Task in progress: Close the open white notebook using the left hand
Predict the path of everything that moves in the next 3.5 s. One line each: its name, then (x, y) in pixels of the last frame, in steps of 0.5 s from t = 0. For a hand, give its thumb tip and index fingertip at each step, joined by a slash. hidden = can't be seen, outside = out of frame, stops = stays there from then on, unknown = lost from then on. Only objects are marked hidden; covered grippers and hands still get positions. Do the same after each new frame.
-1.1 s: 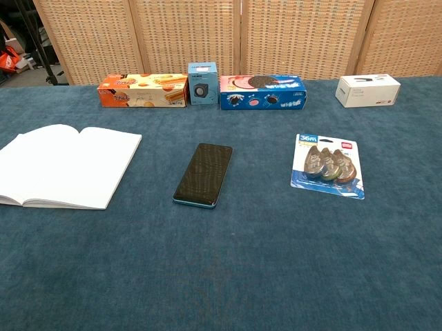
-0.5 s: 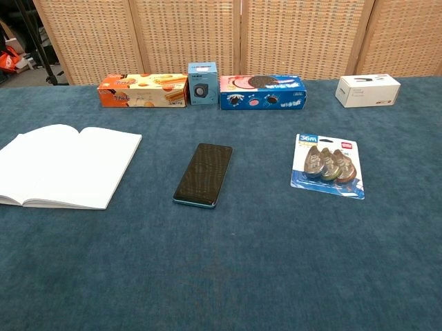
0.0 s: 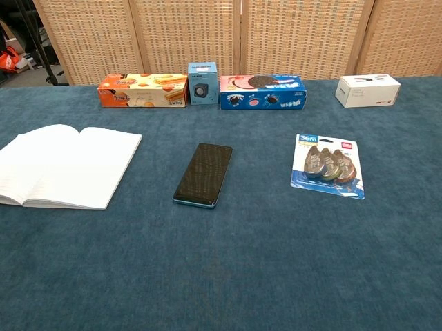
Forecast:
white notebook with yellow stripe: (55, 165) (55, 165) (55, 165) (55, 165) (59, 164) (66, 156) (83, 145) (117, 153)
left robot hand: outside (0, 190)/(9, 148) (0, 193)/(3, 144) (0, 193)/(0, 143) (0, 190)/(2, 141) (5, 179)/(15, 124) (36, 165)/(67, 109) (80, 165)/(119, 97)

